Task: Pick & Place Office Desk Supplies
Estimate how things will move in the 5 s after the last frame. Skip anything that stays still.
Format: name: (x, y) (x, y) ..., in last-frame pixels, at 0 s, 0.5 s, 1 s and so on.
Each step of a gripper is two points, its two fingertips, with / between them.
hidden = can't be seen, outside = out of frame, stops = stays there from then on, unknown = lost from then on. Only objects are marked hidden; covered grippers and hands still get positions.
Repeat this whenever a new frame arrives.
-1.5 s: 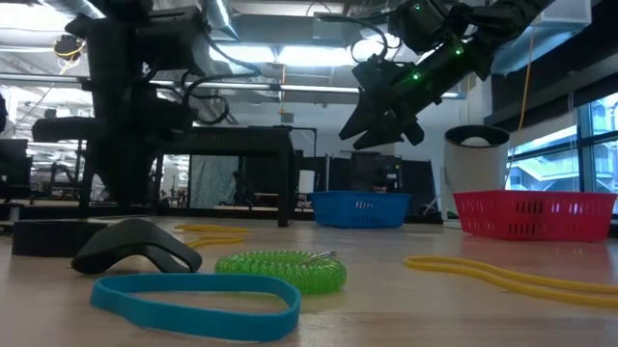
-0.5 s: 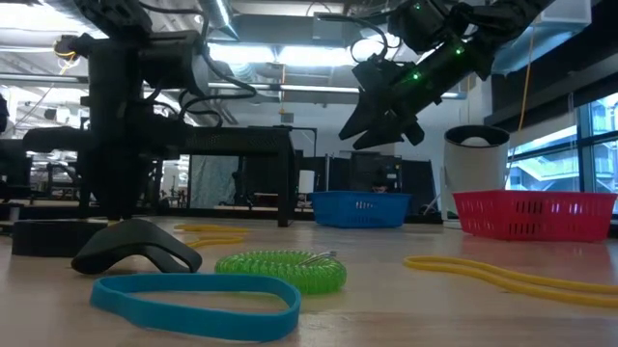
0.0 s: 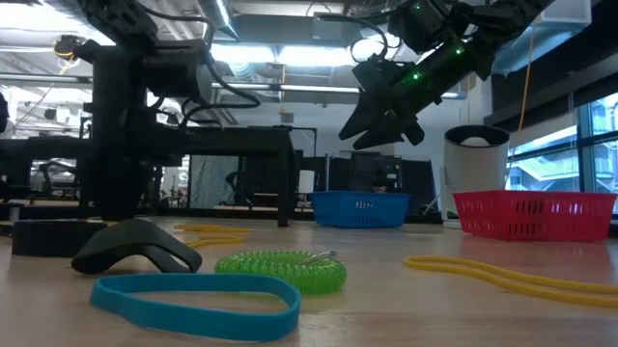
yellow and green crayon box: (104, 225) (155, 188) (207, 151) (258, 114) (291, 190) (298, 231) (298, 231) (303, 230) (307, 226) (305, 231) (306, 231)
robot's left gripper: (124, 229)/(114, 231) (121, 230)/(121, 230) (179, 165)/(178, 165) (258, 61)/(258, 61) (290, 30)/(290, 30) (278, 82)/(278, 82) (273, 176)/(281, 173) (267, 228)/(274, 230) (272, 225)/(276, 229) (272, 219)/(275, 224) (272, 224)/(275, 230)
robot's right gripper: (339, 138)/(353, 148) (340, 138)/(353, 148) (334, 104)/(343, 121) (337, 66)/(340, 92) (331, 57)/(329, 80) (329, 82)/(331, 101) (324, 150)/(336, 165) (331, 185)/(344, 196) (352, 206)/(366, 212) (347, 229)/(362, 233) (336, 216)/(349, 227)

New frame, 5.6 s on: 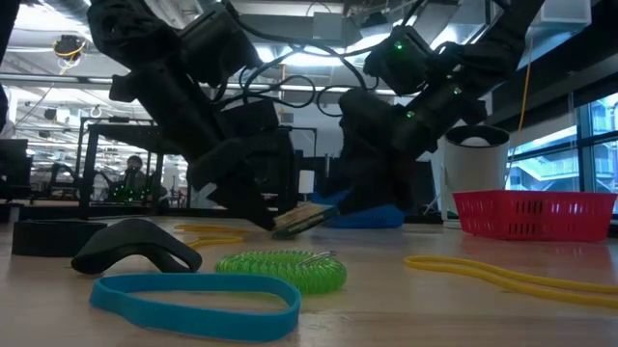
yellow and green crayon box: (302, 221) (300, 214) (304, 215) (302, 207) (349, 137) (503, 72) hidden hidden hidden hidden hidden
robot's left gripper: (262, 232)/(264, 238) (261, 233)/(263, 239) (262, 232)/(264, 239) (263, 190)/(264, 195) (251, 120)/(249, 115) (243, 122)/(241, 118) (237, 129)/(234, 126) (235, 130)/(232, 129) (233, 132)/(229, 132) (222, 142)/(219, 140) (193, 215)/(174, 212)
robot's right gripper: (320, 195)/(333, 214) (300, 191)/(315, 215) (302, 212)/(311, 224) (306, 207)/(308, 211) (344, 137)/(344, 142) (526, 45)/(521, 54) outside outside outside outside outside

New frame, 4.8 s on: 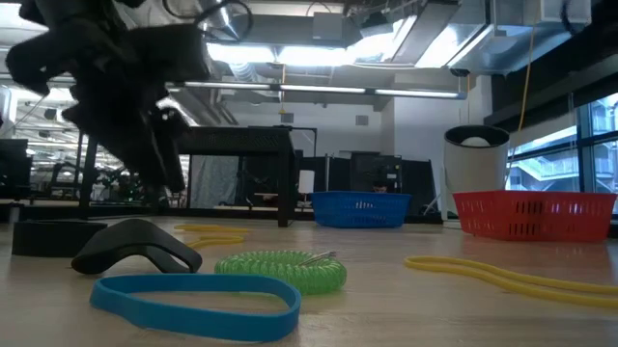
yellow rubber band: (207, 241) (207, 241) (207, 241) (209, 238) (213, 232) (217, 227) (220, 222) (220, 217) (221, 207) (227, 195) (235, 189)
robot's left gripper: (181, 193)/(165, 189) (179, 242)/(156, 242) (155, 263)/(136, 271) (148, 268)/(148, 268) (205, 214)/(205, 214) (224, 201)/(224, 201) (238, 187)/(238, 187) (239, 182)/(239, 182) (243, 154)/(243, 154) (258, 130)/(258, 130) (267, 119)/(267, 119)
robot's right gripper: outside outside (520, 52)/(516, 66) (506, 51)/(503, 65) (495, 50)/(494, 62) (491, 49)/(490, 61) (428, 95)/(432, 100) (310, 140)/(314, 147) (262, 144)/(270, 157) (243, 153)/(258, 166) (240, 158)/(251, 166)

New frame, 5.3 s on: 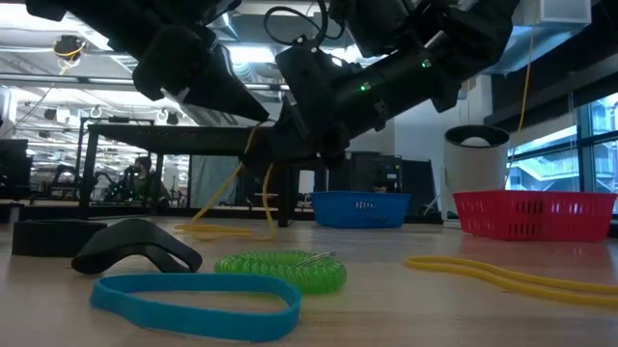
yellow rubber band: (237, 189) (318, 159) (400, 128) (469, 108) (487, 125) hidden hidden hidden hidden hidden hidden
robot's left gripper: (267, 118)/(267, 118) (261, 110)/(260, 110) (249, 116)/(247, 116) (242, 124)/(241, 124) (243, 124)/(242, 124) (243, 124)/(242, 124) (244, 125)/(244, 124) (184, 182)/(181, 186) (187, 206)/(185, 214) (189, 236)/(187, 243) (188, 238)/(188, 243)
robot's right gripper: (245, 162)/(246, 163) (269, 153)/(269, 153) (355, 97)/(355, 97) (447, 111)/(447, 111) (480, 119)/(480, 119) (502, 142)/(502, 142) (514, 160)/(518, 156) (502, 151)/(510, 144) (483, 139)/(491, 133) (480, 138)/(488, 133) (478, 138)/(486, 133)

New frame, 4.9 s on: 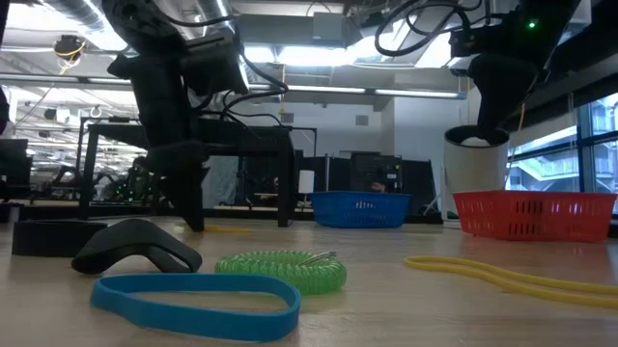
yellow rubber band: (211, 228) (211, 228) (220, 210) (256, 158) (282, 107) (294, 60) (310, 6) (314, 10) hidden hidden (436, 44)
robot's left gripper: (188, 238)/(188, 243) (186, 240)/(186, 242) (210, 201)/(210, 201) (264, 112)/(264, 111) (293, 58)/(293, 58) (305, 21)/(305, 21) outside outside outside (296, 28)/(295, 18) (222, 122)/(218, 114)
robot's right gripper: (478, 138)/(486, 133) (478, 138)/(486, 133) (471, 136)/(479, 132) (411, 91)/(415, 97) (384, 58)/(386, 69) (339, 47)/(335, 56) outside/(313, 13) outside/(292, 14) (290, 3)/(290, 5) (308, 55)/(308, 56) (402, 95)/(402, 95)

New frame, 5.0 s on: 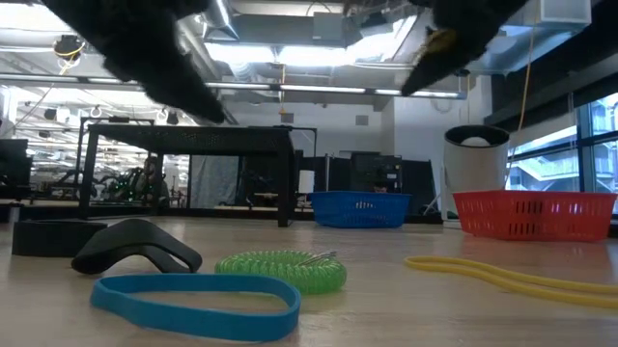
yellow rubber band: (436, 44) (492, 87) (528, 122) hidden hidden hidden hidden hidden hidden hidden hidden
robot's left gripper: (222, 122)/(218, 114) (190, 146)/(190, 139) (182, 139)/(183, 132) (188, 140)/(190, 134) (189, 147)/(192, 139) (157, 159)/(157, 146) (137, 136)/(141, 125) (28, 172)/(27, 162) outside outside (76, 158)/(76, 158)
robot's right gripper: (402, 95)/(402, 95) (464, 105)/(464, 105) (504, 115)/(504, 115) (539, 180)/(539, 179) (526, 182)/(534, 176) (512, 178)/(521, 167) (507, 183)/(510, 173) (499, 185)/(499, 178) (500, 185)/(499, 178) (512, 188)/(505, 182) (489, 164)/(488, 159)

